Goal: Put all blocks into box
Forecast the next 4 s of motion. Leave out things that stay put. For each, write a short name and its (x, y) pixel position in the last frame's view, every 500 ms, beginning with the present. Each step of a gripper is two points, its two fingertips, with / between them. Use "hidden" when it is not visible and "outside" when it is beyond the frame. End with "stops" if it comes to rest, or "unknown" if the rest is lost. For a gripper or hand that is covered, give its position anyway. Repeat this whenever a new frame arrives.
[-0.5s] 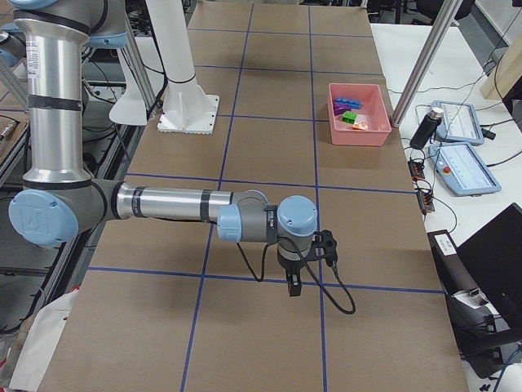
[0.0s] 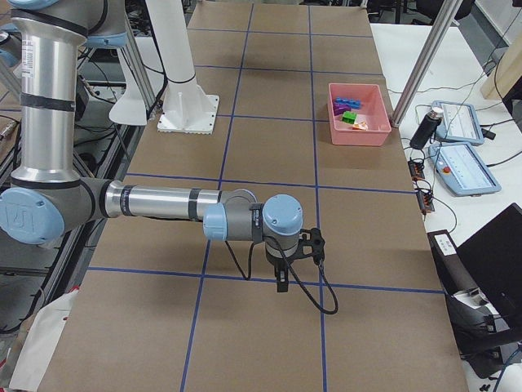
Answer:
robot's right gripper: (279, 255)/(282, 285) (280, 254)/(282, 283) (280, 252)/(283, 281) (281, 249)/(284, 278) (282, 246)/(285, 274) (283, 242)/(286, 269) stops

